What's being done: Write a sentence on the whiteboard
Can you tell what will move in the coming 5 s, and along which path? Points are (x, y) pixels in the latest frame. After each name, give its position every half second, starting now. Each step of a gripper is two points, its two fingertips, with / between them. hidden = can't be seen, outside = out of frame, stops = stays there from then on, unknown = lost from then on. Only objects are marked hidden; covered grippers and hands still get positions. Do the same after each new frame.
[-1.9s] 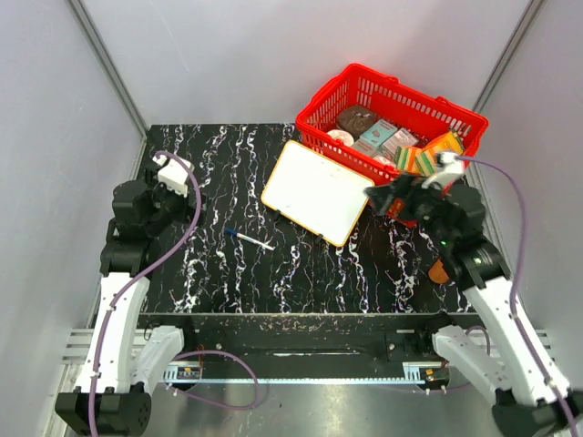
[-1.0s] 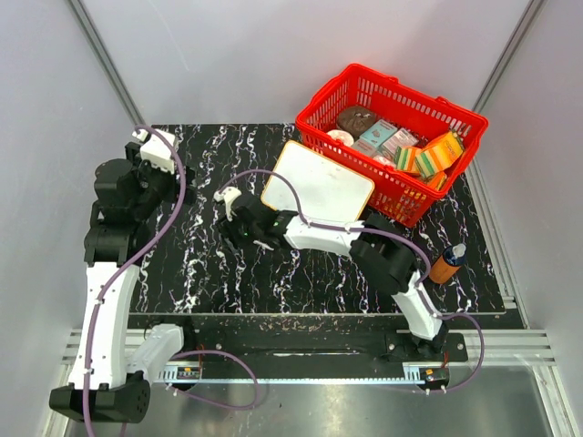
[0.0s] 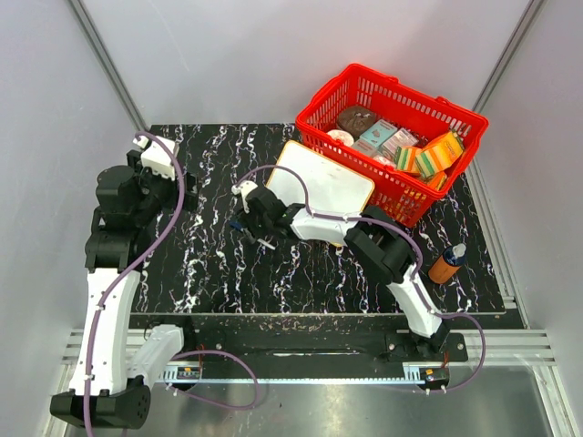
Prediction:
white marker with blue cap: (252, 236) (251, 238) (262, 242) (288, 213) (310, 189) (314, 186) (314, 182) (268, 171) (257, 180) (259, 184) (267, 190)
robot's left gripper: (165, 171)/(201, 182) (164, 170)/(200, 181) (169, 163)/(204, 174) (228, 171)/(246, 185) (292, 193)/(296, 208) (308, 206)/(310, 220) (309, 216)/(309, 216) (269, 202)/(270, 203) (265, 216)/(265, 217) (266, 220)/(267, 221) (263, 206)/(268, 228)
robot's right gripper: (244, 235)/(254, 227) (247, 236)/(247, 236) (259, 239)/(259, 239) (297, 200)/(297, 200) (311, 188)/(311, 188) (314, 185)/(314, 185) (311, 185)/(312, 185) (300, 189)/(317, 184) (270, 210)/(274, 197) (255, 193)/(256, 185) (259, 188)/(259, 188)

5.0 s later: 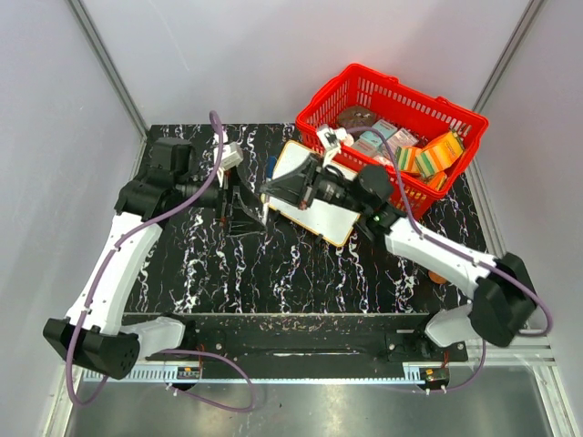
white marker with blue cap: (268, 190) (313, 190) (321, 181) (298, 176) (283, 187) (281, 192) (282, 193) (284, 193) (294, 198) (304, 203) (314, 208)
robot's left gripper: (263, 205)/(267, 228) (290, 182)/(291, 207) (309, 208)/(309, 209) (283, 203)/(284, 204) (269, 222)/(269, 224) (270, 225)/(270, 227) (271, 225)/(271, 227) (271, 225)/(271, 226) (271, 225)/(271, 226) (270, 211)/(270, 235) (257, 194)/(263, 215)
robot's right gripper: (262, 188)/(262, 188) (313, 181)/(313, 181) (322, 173)/(322, 173) (298, 192)/(309, 183) (295, 209)/(300, 191) (282, 202)/(281, 187) (280, 200)/(276, 190) (278, 203)/(277, 196) (277, 198)/(276, 194) (278, 192)/(278, 192) (306, 202)/(306, 202)

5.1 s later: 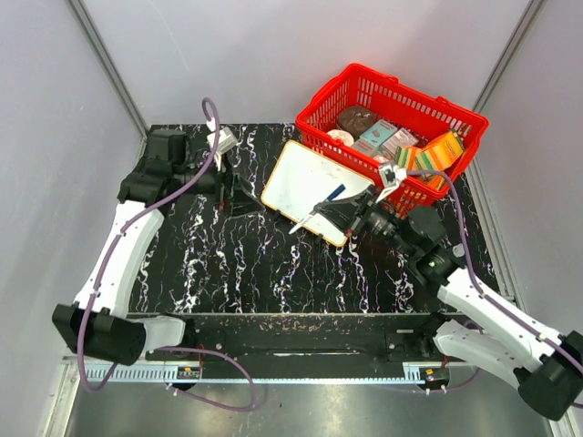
yellow-framed whiteboard: (318, 193) (318, 193) (318, 193) (319, 194) (320, 196) (311, 203) (300, 209) (293, 200) (290, 192) (287, 195) (284, 198)
white marker with blue cap: (317, 209) (332, 212) (338, 214) (337, 214) (337, 215) (340, 217) (342, 218) (342, 220) (343, 222) (344, 225) (345, 227)
robot's left gripper: (253, 188)/(264, 207) (249, 199)/(266, 210) (251, 183)/(268, 187) (262, 184)/(275, 186) (277, 191)/(281, 193) (269, 202)/(269, 202) (256, 228)/(256, 228) (246, 224)/(247, 224) (245, 211)/(245, 211) (246, 220)/(246, 220) (243, 223)/(243, 223)
robot's right gripper: (317, 206)/(317, 206) (338, 209)/(338, 209) (338, 211)/(338, 211) (336, 211)/(336, 211) (337, 211)/(337, 211) (341, 212)/(341, 212) (342, 214)/(342, 214) (342, 215)/(342, 215) (342, 219)/(342, 219) (343, 221)/(343, 221) (345, 223)/(345, 223)

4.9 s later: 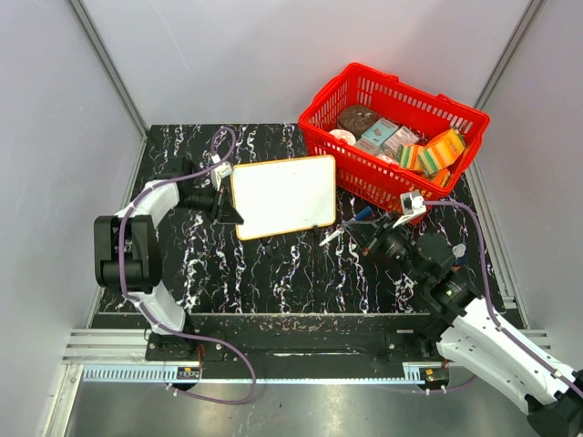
yellow-framed whiteboard: (284, 198) (284, 198) (283, 199) (285, 207) (287, 213) stops
white marker with blue cap: (345, 227) (346, 228) (347, 229) (348, 229) (350, 227) (350, 227) (348, 227) (338, 222) (324, 216) stops
robot's left gripper: (243, 221)/(243, 222) (243, 226)/(243, 226) (243, 226)/(244, 227) (237, 252)/(240, 254) (225, 244)/(235, 252) (182, 214)/(206, 226) (193, 198)/(214, 210) (202, 190)/(209, 206) (215, 188)/(222, 214) (204, 178)/(223, 193) (219, 196)/(232, 199)
robot's right gripper: (345, 223)/(345, 223) (345, 225)/(345, 225) (346, 225)/(346, 225) (346, 226)/(346, 226) (346, 226)/(346, 226) (344, 227)/(344, 227) (343, 227)/(343, 227) (337, 215)/(337, 215) (319, 212)/(319, 212) (323, 209)/(323, 209) (326, 209)/(326, 209)

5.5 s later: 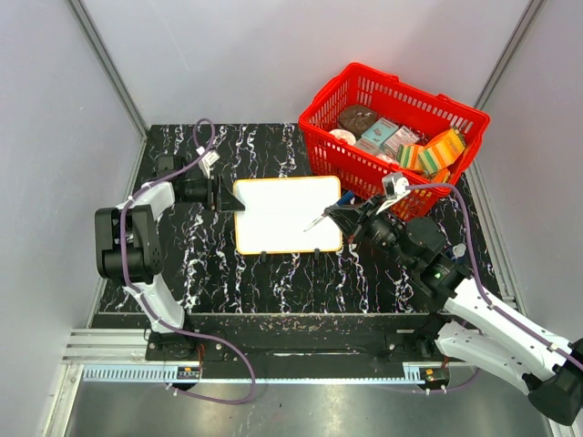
yellow-framed whiteboard: (288, 215) (288, 215) (289, 217) (290, 220) (293, 226) (297, 231) (299, 232) stops
white marker with blue cap: (328, 212) (330, 211) (332, 211) (333, 213) (324, 215) (312, 217) (302, 213) (294, 208) (288, 211) stops
robot's left gripper: (236, 205)/(245, 207) (240, 211)/(245, 213) (249, 216)/(249, 216) (248, 225)/(248, 225) (249, 240)/(249, 240) (255, 238)/(255, 238) stops
robot's right gripper: (327, 208)/(327, 208) (331, 207)/(331, 207) (332, 208)/(332, 208) (333, 210)/(333, 210) (331, 210)/(331, 210) (316, 212)/(316, 212) (293, 211)/(293, 211) (291, 203)/(291, 203) (282, 211)/(282, 211) stops

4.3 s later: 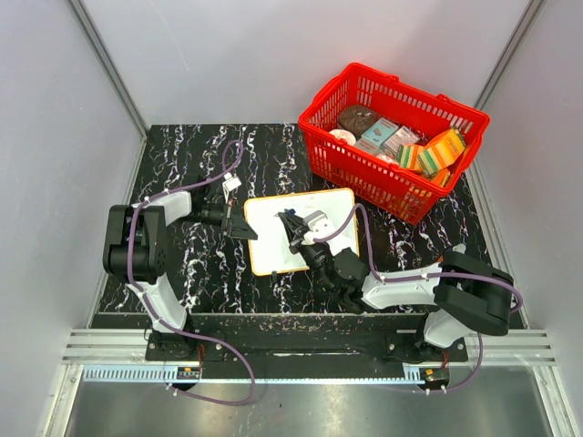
white marker with blue cap: (284, 214) (285, 213) (289, 208) (294, 203) (291, 201) (283, 201) (276, 201) (276, 202) (276, 203) (274, 205) (273, 207)
robot's right gripper: (282, 211)/(282, 211) (282, 210)/(282, 210) (286, 204)/(286, 204) (287, 204)/(287, 204) (290, 200)/(290, 200) (280, 198)/(280, 198) (272, 201)/(272, 201) (273, 200)/(273, 200) (272, 201)/(272, 201) (269, 202)/(269, 202) (267, 206)/(267, 206)

